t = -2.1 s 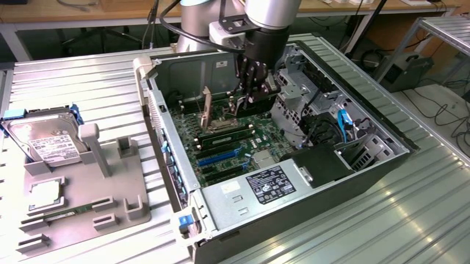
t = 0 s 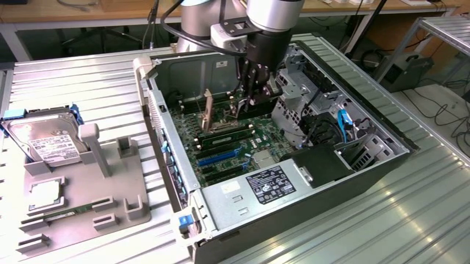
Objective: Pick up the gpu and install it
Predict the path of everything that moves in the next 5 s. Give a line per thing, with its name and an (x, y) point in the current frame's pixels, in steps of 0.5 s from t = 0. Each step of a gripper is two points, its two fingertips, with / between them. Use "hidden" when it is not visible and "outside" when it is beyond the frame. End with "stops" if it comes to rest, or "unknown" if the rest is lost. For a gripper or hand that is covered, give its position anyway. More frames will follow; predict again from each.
graphics card with metal bracket: (242, 108) (242, 108) (242, 109) (243, 110) (243, 111) (244, 112) (244, 114) (245, 116) (246, 119) stops
gripper: (245, 103)/(249, 109) (246, 104)/(249, 109) (246, 104)/(249, 110) (246, 105)/(250, 110) (246, 105)/(250, 110) (246, 105)/(250, 111) (248, 107)/(251, 113) (248, 109)/(252, 115) (250, 112)/(254, 118) stops

